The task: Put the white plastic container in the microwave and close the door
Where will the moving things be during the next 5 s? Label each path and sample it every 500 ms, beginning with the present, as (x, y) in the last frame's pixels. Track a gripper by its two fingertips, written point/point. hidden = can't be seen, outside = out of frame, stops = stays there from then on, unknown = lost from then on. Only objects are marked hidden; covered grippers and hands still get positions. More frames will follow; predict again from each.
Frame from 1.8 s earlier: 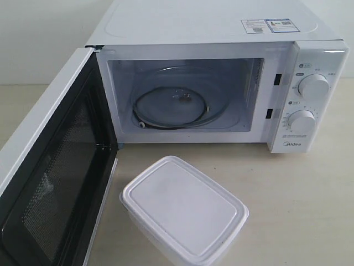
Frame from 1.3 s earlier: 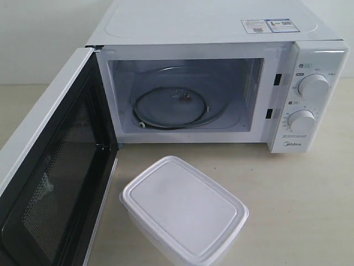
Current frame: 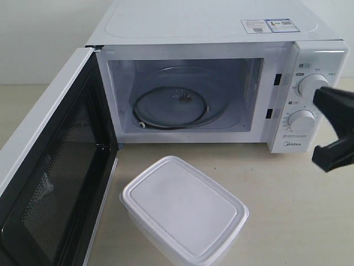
white plastic container: (184, 213) (184, 213) (183, 214) (180, 215) (171, 217) (166, 217) (162, 216) (162, 216) (162, 216) (154, 216) (154, 216)
robot's right gripper: (316, 96)/(316, 96) (276, 158)/(276, 158) (263, 190)/(263, 190) (239, 209)/(239, 209) (220, 237)/(220, 237) (216, 255)/(216, 254) (213, 240)/(213, 239) (201, 157)/(202, 157) (204, 180)/(204, 180) (205, 197)/(205, 197) (214, 210)/(214, 210)

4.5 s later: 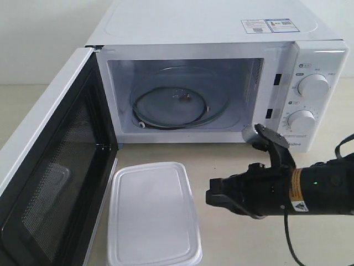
white plastic container: (154, 216) (154, 216) (154, 216) (152, 216) (151, 216) (155, 209) (159, 203) (167, 169) (176, 136) (184, 103) (180, 101)
robot's right gripper: (205, 197)/(205, 197) (214, 210)/(214, 210) (203, 218)/(220, 223) (181, 209)/(200, 214) (179, 210)/(188, 213) (181, 210)/(185, 212) (189, 187)/(193, 188) (201, 167)/(204, 170) (215, 144)/(216, 149) (202, 114)/(203, 119) (193, 111)/(194, 116)

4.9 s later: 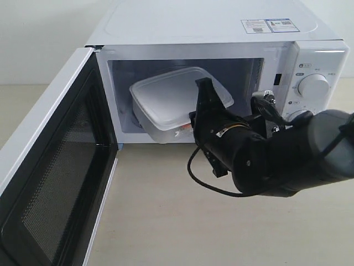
white plastic container: (180, 104) (178, 90) (177, 90) (180, 101) (180, 101) (180, 101) (180, 101) (177, 99) (174, 96) stops
robot's right gripper: (193, 114)/(194, 119) (189, 94)/(190, 99) (188, 93)/(190, 97) (187, 83)/(195, 104) (187, 74)/(198, 95) (191, 133)/(196, 136) (180, 128)/(180, 128) (166, 125)/(166, 125) (157, 107)/(157, 107) (165, 111)/(165, 111) (163, 107)/(163, 107)

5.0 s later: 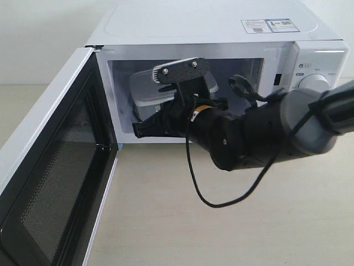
robot's right gripper: (163, 107)/(163, 107) (200, 118)/(200, 118) (237, 125)/(237, 125) (286, 120)/(286, 120) (296, 108)/(296, 108) outside outside outside outside stops

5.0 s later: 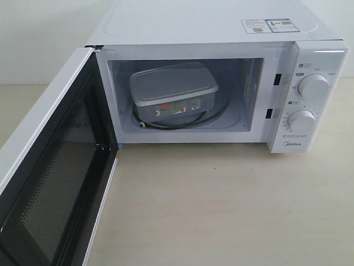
white microwave door with dark window: (58, 173) (58, 173) (58, 173) (58, 173) (58, 173) (59, 173) (69, 177) (141, 176) (163, 153) (185, 130) (196, 118)
robot's left gripper: outside outside outside outside outside outside/(0, 144) (26, 157)/(26, 159) (112, 152)/(112, 154) (150, 110)/(151, 111) (160, 87)/(162, 88) (163, 83)/(165, 84)

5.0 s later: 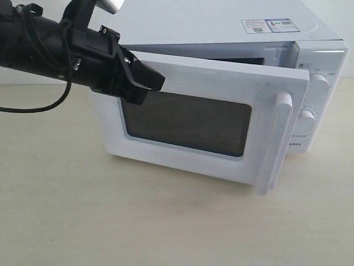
white microwave door with dark window: (196, 118) (196, 118) (196, 118) (196, 118) (196, 118) (193, 113) (190, 108) (188, 105) (187, 102) stops
robot's left gripper: (163, 83)/(165, 84) (144, 98)/(145, 99) (142, 95)/(143, 96) (141, 94)/(142, 95) (131, 96)/(133, 97) (123, 112)/(124, 113) stops
robot's right gripper: outside outside outside outside outside (203, 89)/(203, 89) (229, 89)/(229, 89) (239, 76)/(240, 76) (246, 72)/(246, 72) (244, 75)/(244, 75) (247, 72)/(247, 72)

